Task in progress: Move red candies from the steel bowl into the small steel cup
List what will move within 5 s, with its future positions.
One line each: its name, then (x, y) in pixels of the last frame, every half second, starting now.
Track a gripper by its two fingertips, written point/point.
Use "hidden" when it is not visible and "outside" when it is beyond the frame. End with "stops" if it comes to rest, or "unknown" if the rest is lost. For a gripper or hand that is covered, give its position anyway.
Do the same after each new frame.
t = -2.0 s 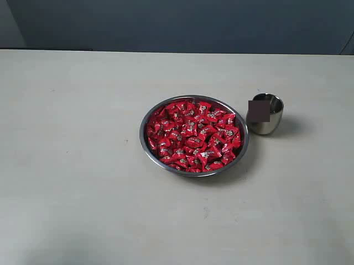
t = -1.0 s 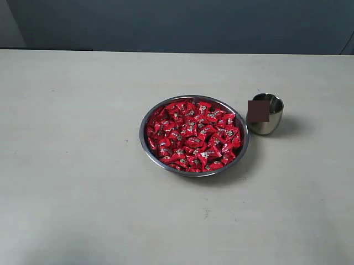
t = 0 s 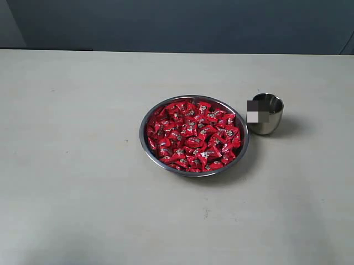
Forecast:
red wrapped candy: (216, 141) (216, 141) (216, 141) (216, 141) (216, 141) (216, 141) (216, 141) hidden (230, 111) (252, 98) (265, 103)
robot's right gripper: outside outside outside (284, 65)/(299, 60) (227, 132)/(238, 120) (214, 142)/(226, 133) (206, 143)/(220, 134) (211, 145)/(218, 140) (216, 110)/(224, 104) (257, 88)/(265, 83) (256, 105)/(270, 99)

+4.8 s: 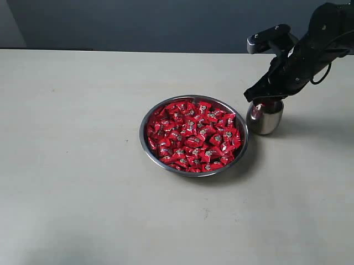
red wrapped candy: (206, 132) (206, 132) (206, 132) hidden hidden hidden hidden hidden (267, 110) stops
robot's right gripper: (260, 101)/(269, 97) (255, 98)/(277, 87) (207, 121)/(224, 106) (197, 136)/(214, 123) (200, 136)/(208, 131) (202, 114)/(210, 109) (254, 86)/(264, 82) (256, 106)/(265, 102) (254, 108)/(272, 100) (201, 124)/(218, 115) (185, 129)/(201, 121)

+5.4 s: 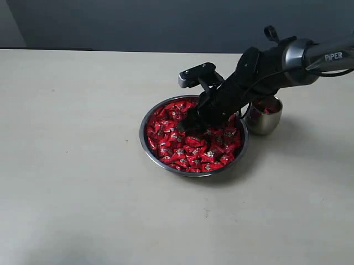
red wrapped candy: hidden hidden hidden hidden (269, 94) (270, 100) (272, 106) (273, 110) stops
red wrapped candy: (216, 142) (216, 142) (216, 142) (216, 142) (216, 142) hidden hidden hidden hidden hidden (267, 96)
robot's right gripper: (185, 132)/(200, 124) (191, 125)/(192, 124) (193, 120)/(194, 119) (228, 83)/(229, 82) (266, 93)/(267, 93) (256, 96)/(272, 91) (211, 128)/(222, 119) (208, 146)/(219, 139) (212, 129)/(214, 128) (224, 99)/(226, 98) (267, 90)/(269, 90)

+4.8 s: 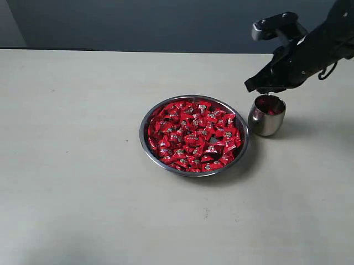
red wrapped candy: (265, 91) (268, 103) (268, 109) (268, 109) (268, 109) (268, 109) (268, 109) (268, 109) (268, 109) (268, 109) hidden
red wrapped candy: (214, 116) (214, 116) (214, 116) (214, 116) hidden hidden hidden hidden (277, 85) (273, 101) (267, 108)
robot's right gripper: (260, 89)/(262, 88) (262, 101)/(269, 99) (248, 94)/(264, 88) (206, 114)/(219, 105) (200, 118)/(217, 105) (205, 123)/(215, 115) (205, 124)/(214, 116) (209, 111)/(210, 110) (234, 86)/(235, 85) (274, 97)/(276, 96) (264, 97)/(280, 94)

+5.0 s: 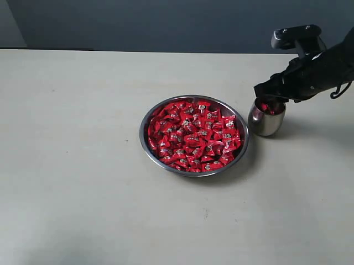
red wrapped candy: (189, 126) (189, 126) hidden hidden hidden (224, 95) (267, 101) (269, 109) stops
robot's right gripper: (264, 97)/(280, 94) (208, 117)/(222, 108) (190, 130)/(209, 116) (178, 133)/(195, 119) (186, 122)/(186, 122) (228, 90)/(228, 90) (269, 99)/(271, 98) (216, 101)/(232, 90) (200, 156)/(212, 141) (203, 153)/(216, 138) (208, 158)/(219, 145)

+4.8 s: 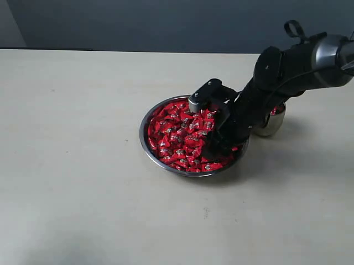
red wrapped candy: hidden hidden hidden (270, 86) (269, 91) (269, 107) stops
red wrapped candy: (176, 137) (176, 137) (176, 137) (176, 137) (176, 137) (176, 137) (176, 137) hidden hidden hidden (268, 100)
robot's right gripper: (205, 159)/(218, 144) (212, 147)/(215, 144) (212, 123)/(214, 121) (258, 99)/(261, 97) (275, 101)/(277, 99) (266, 105)/(282, 97) (220, 101)/(234, 92) (182, 131)/(197, 117) (168, 150)/(183, 133) (168, 124)/(174, 118) (240, 87)/(248, 83)

